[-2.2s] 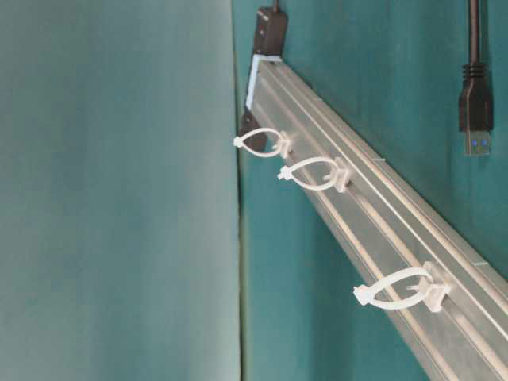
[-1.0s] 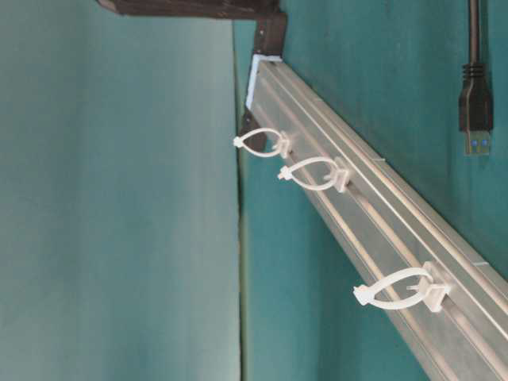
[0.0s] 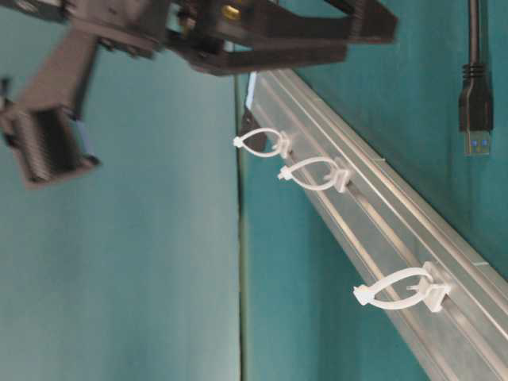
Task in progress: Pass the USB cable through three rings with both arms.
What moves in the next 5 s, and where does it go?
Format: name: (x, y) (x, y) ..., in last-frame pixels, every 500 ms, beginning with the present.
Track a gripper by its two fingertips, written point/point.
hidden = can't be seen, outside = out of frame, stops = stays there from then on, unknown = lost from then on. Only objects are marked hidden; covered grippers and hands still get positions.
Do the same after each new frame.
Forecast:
black USB cable: (475, 89) (475, 89) (475, 89) (475, 89) (475, 89) (481, 88) (491, 86) (494, 84) (365, 71) (194, 62) (89, 63)
right gripper: (396, 29)/(346, 53) (461, 15)/(401, 42) (499, 11)/(445, 39) (501, 19)/(461, 42) (498, 22)/(463, 42) (506, 17)/(480, 34) (506, 17)/(497, 27) (506, 16)/(500, 24) (391, 6)/(381, 13) (223, 8)/(214, 15) (112, 28)/(105, 35)

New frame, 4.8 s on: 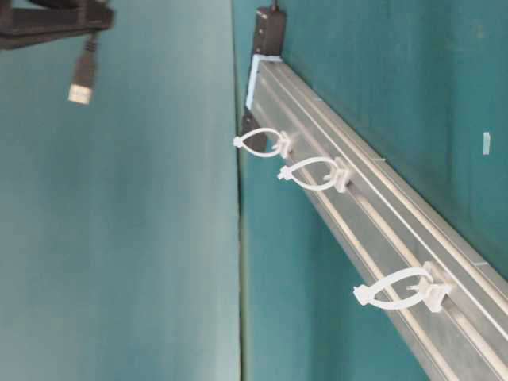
black USB cable: (87, 60) (93, 67) (136, 72) (194, 71) (221, 73) (231, 79) (241, 86) (249, 88) (258, 93) stops
right gripper: (113, 16)/(105, 24) (110, 45)/(105, 52) (147, 67)/(144, 73) (204, 73)/(200, 80) (233, 79)/(229, 87) (245, 92)/(241, 101) (258, 105)/(253, 114) (266, 114)/(262, 122) (274, 121)/(269, 130) (274, 122)/(270, 131) (271, 120)/(267, 128)

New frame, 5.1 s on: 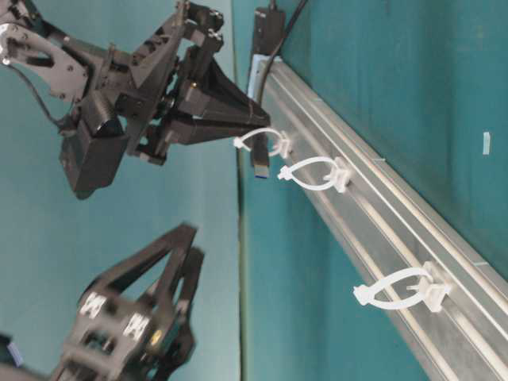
black USB cable: (260, 94) (262, 96) (263, 97) (263, 97) (263, 98) (264, 98) (271, 99) (269, 106) (263, 109) stops
right gripper: (270, 119)/(266, 127) (271, 122)/(267, 130) (272, 122)/(268, 130) (272, 124)/(267, 131) (271, 125)/(266, 133) (272, 124)/(265, 132) (283, 107)/(247, 138) (246, 97)/(215, 122) (233, 141)/(196, 162) (260, 152)/(225, 170) (250, 160)/(243, 167)
left gripper: (190, 226)/(198, 250) (238, 184)/(242, 212) (266, 151)/(266, 183) (267, 140)/(264, 166) (272, 145)/(268, 157) (274, 147)/(270, 158) (283, 152)/(278, 163) (280, 167)/(276, 178) (250, 173)/(251, 183) stops

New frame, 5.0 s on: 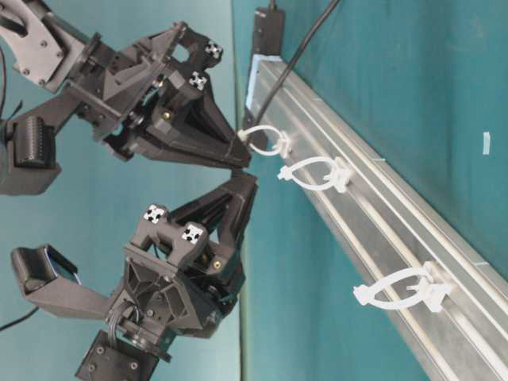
black USB cable: (263, 109) (263, 109) (265, 108) (268, 98) (270, 85) (271, 89) (276, 93) (276, 94) (275, 95) (275, 99) (279, 104)
right gripper: (250, 160)/(244, 167) (251, 160)/(245, 167) (259, 151)/(253, 159) (274, 138)/(268, 147) (290, 127)/(283, 136) (303, 127)/(296, 137) (313, 133)/(305, 144) (313, 138)/(304, 148) (310, 138)/(302, 149) (309, 141)/(300, 151) (312, 146)/(304, 156)
left gripper: (251, 175)/(252, 185) (253, 172)/(255, 190) (239, 196)/(245, 226) outside outside outside outside outside outside outside outside

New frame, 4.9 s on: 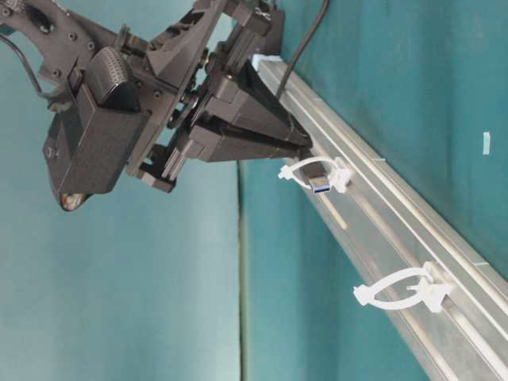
black USB cable: (279, 102) (280, 114) (280, 116) (280, 118) (280, 120) (280, 122) (281, 126) (281, 127) (281, 129) (278, 138) (278, 147)
right gripper: (312, 144)/(303, 154) (314, 154)/(306, 165) (315, 156)/(306, 167) (315, 157)/(306, 168) (314, 158)/(305, 169) (314, 159)/(305, 170) (314, 162)/(304, 172) (313, 162)/(303, 173) (312, 156)/(298, 173) (316, 140)/(286, 171) (319, 139)/(280, 176)
left gripper: outside outside outside (287, 195)/(298, 225) (302, 181)/(311, 212) (325, 165)/(327, 195) (335, 177)/(330, 194) (334, 182)/(329, 197) (327, 185)/(325, 200) (331, 192)/(328, 205) (336, 202)/(332, 215)

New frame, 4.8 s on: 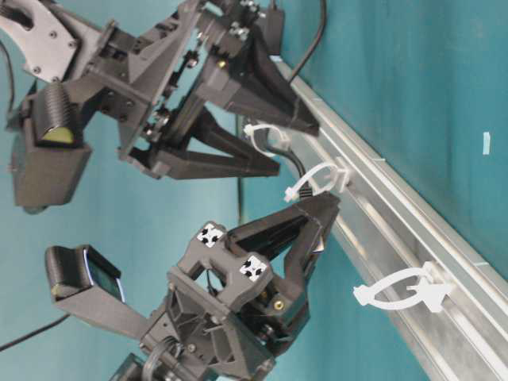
black USB cable: (276, 143) (281, 153) (286, 164) (287, 168) (288, 170) (287, 168) (288, 165) (295, 164) (304, 165) (313, 179) (321, 193)
right gripper: (318, 130)/(279, 169) (321, 152)/(281, 187) (324, 173)/(283, 206) (340, 190)/(299, 220) (334, 217)/(325, 227) (335, 215)/(326, 225) (333, 212)/(324, 221) (342, 212)/(332, 221) (357, 213)/(346, 224) (373, 230)/(361, 241) (388, 249)/(374, 261)
left gripper: (333, 195)/(330, 209) (340, 212)/(336, 225) (346, 228)/(341, 241) (349, 234)/(343, 248) (351, 236)/(345, 249) (348, 233)/(344, 247) (300, 271)/(315, 292) outside outside outside outside

